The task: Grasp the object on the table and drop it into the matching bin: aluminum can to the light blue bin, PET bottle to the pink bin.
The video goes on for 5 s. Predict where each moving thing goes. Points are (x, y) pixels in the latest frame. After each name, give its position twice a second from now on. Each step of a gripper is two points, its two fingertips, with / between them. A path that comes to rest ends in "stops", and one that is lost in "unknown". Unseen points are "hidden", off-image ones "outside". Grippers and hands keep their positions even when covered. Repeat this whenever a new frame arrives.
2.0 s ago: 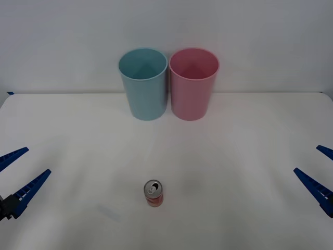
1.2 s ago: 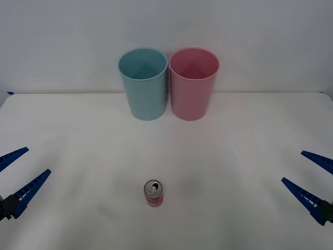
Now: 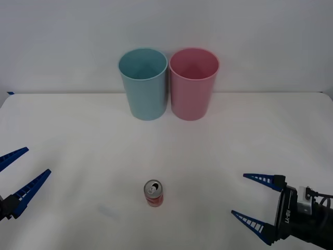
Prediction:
red aluminum soda can: (153, 193) (153, 193) (153, 193) (153, 193) (153, 193) (153, 193) (154, 193) (154, 193) (154, 191) (162, 185) (172, 168)
robot's right gripper: (236, 211)/(246, 178) (212, 214)/(222, 180) (188, 214)/(200, 180) (167, 213)/(182, 181) (152, 211)/(167, 180) (141, 208)/(158, 178) (138, 207)/(155, 176) (144, 196)/(149, 186) (145, 191)/(146, 189) (151, 184)/(153, 182) (165, 174)/(166, 172)

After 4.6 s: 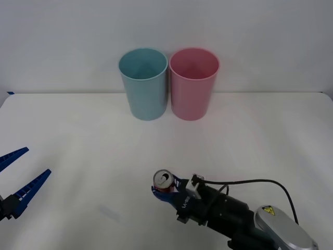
red aluminum soda can: (163, 184) (175, 164) (186, 143) (190, 118) (181, 81) (171, 54) (157, 41) (149, 36) (144, 35) (143, 55) hidden
robot's right gripper: (154, 183)/(155, 181) (168, 169)/(169, 167) (179, 142)/(181, 140) (182, 111)/(183, 109) (171, 76)/(173, 74) (161, 50)/(163, 49) (148, 35)/(150, 34) (142, 30)/(144, 29) (138, 31)/(140, 30) (131, 33)/(145, 29) (122, 36)/(152, 27)

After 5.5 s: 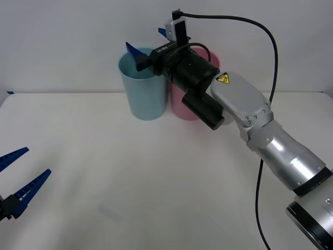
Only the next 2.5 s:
robot's right gripper: (129, 44)/(158, 32) (149, 72)/(176, 53) (176, 104)/(199, 79) (205, 131)/(225, 103) (234, 154)/(252, 125) (262, 175)/(279, 144)

